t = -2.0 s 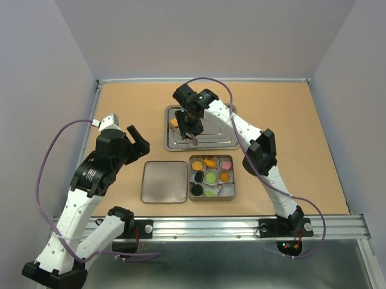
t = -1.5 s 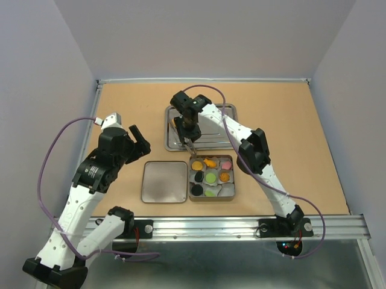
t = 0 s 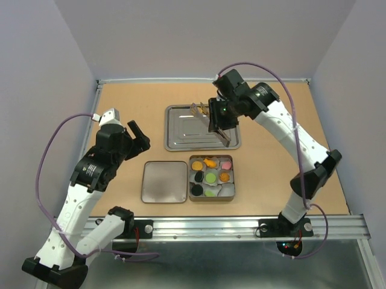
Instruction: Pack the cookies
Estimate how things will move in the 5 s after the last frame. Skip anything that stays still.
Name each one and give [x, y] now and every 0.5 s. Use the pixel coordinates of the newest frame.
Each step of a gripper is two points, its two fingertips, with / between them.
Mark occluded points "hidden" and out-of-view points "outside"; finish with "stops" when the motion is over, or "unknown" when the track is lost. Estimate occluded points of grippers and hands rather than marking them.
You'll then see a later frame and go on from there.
round orange cookie: [201, 110] [223, 148] [233, 176] [233, 186] [229, 187] [224, 188] stops
metal tongs: [210, 124] [238, 164] [251, 191] [253, 200] [251, 198] [249, 189] [255, 159] [261, 139] [264, 151] [265, 154] [265, 154]
robot's left gripper: [130, 146]/[149, 138] [130, 146]/[148, 137] [132, 147]/[149, 137] [131, 149]/[148, 139] [131, 150]/[148, 139] [132, 150]/[149, 140] [132, 148]/[150, 139] [136, 151]/[154, 145] [135, 157]/[153, 151] [135, 163]/[151, 157] [138, 178]/[150, 171]
robot's right gripper: [211, 129]/[219, 129] [241, 169]/[248, 168] [253, 202]/[259, 201] [254, 209]/[260, 208] [252, 208]/[261, 207] [247, 194]/[256, 194] [244, 161]/[254, 161] [257, 145]/[267, 147] [255, 158]/[268, 162] [253, 155]/[272, 163] [250, 151]/[268, 160]

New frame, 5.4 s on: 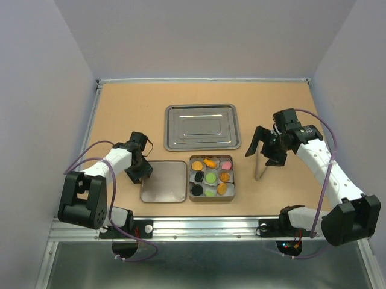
round orange cookie: [222, 189] [226, 188] [229, 187] stops
square tin lid: [163, 181] [162, 159] [161, 136] [159, 114] [157, 90] [155, 88] [153, 90] [154, 92] [163, 91] [193, 89] [227, 116]
rectangular steel tray: [202, 127] [203, 121] [204, 115] stops
robot's left gripper: [140, 182]/[148, 176] [142, 173]/[142, 173] [135, 147]/[136, 147] [134, 114]/[134, 114] [130, 95]/[131, 95] [125, 95]/[126, 95] [117, 91]/[118, 91] [122, 89]/[122, 89] [117, 93]/[128, 92] [112, 96]/[135, 96] [144, 111]/[162, 110]
robot's right gripper: [246, 155]/[264, 163] [242, 157]/[261, 165] [233, 144]/[249, 154] [222, 110]/[226, 133] [213, 76]/[211, 104] [192, 68]/[191, 97] [181, 84]/[183, 111] [171, 90]/[173, 109] [173, 94]/[173, 97] [213, 75]/[212, 77] [241, 112]/[241, 114]

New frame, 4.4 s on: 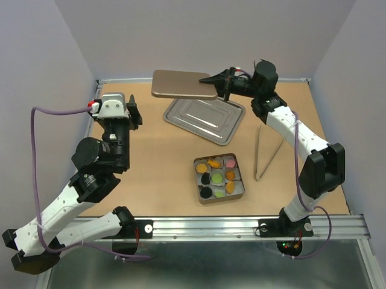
square tin lid: [184, 84] [228, 107] [226, 150] [227, 178] [222, 175] [223, 175] [223, 175] [222, 177] [222, 177] [220, 171] [218, 174]
robot's left gripper: [111, 96]/[134, 95] [133, 104]/[152, 104] [170, 131]/[185, 131] [184, 136]/[198, 136] [188, 154]/[201, 153] [188, 173]/[201, 172] [191, 184]/[203, 183] stops
robot's right gripper: [200, 80]/[199, 83] [243, 103]/[242, 105] [239, 144]/[240, 145] [234, 171]/[235, 171] [230, 167]/[231, 168] [230, 167]/[232, 168] [231, 162]/[236, 164] [233, 163]/[241, 166] [236, 165]/[243, 168] [234, 161]/[239, 163] [234, 162]/[239, 165]

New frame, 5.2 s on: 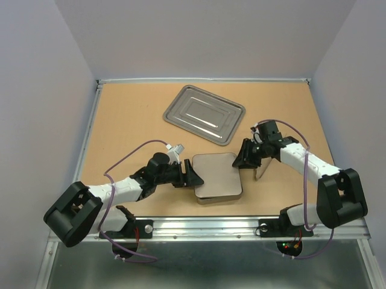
square tin lid: [217, 175] [218, 174] [218, 173] [218, 174] [221, 178] [231, 185] [235, 187] [233, 186] [230, 178] [228, 170] [227, 169]
square tin of assorted cookies: [218, 178] [218, 178] [218, 178] [218, 178] [222, 181] [230, 188] [234, 190] [233, 189] [229, 180] [227, 173] [226, 172]
robot's left gripper: [193, 182]/[203, 181] [193, 182]/[203, 181] [194, 181]/[204, 181] [193, 182]/[204, 182] [199, 190]/[212, 190] [205, 197]/[219, 199] [210, 201]/[224, 202] [208, 200]/[223, 200] [192, 172]/[207, 171] [188, 147]/[205, 147] [138, 131]/[160, 126]
robot's right gripper: [232, 165]/[237, 167] [233, 163]/[238, 165] [235, 162]/[241, 163] [238, 167]/[243, 169] [237, 169]/[243, 171] [239, 175]/[246, 177] [243, 185]/[248, 188] [236, 186]/[241, 189] [222, 160]/[227, 162] [217, 134]/[224, 136] [234, 128]/[241, 129]

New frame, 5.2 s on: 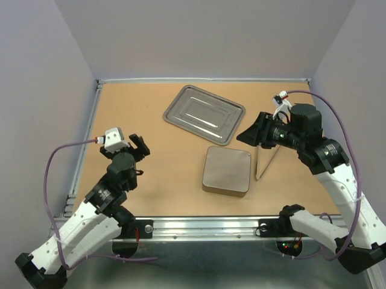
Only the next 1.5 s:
robot's left gripper: [122, 143]/[141, 136] [111, 155]/[129, 145] [109, 144]/[127, 136] [114, 139]/[131, 135]
robot's right gripper: [237, 137]/[245, 138] [241, 142]/[253, 144] [237, 141]/[250, 143] [242, 134]/[261, 138]

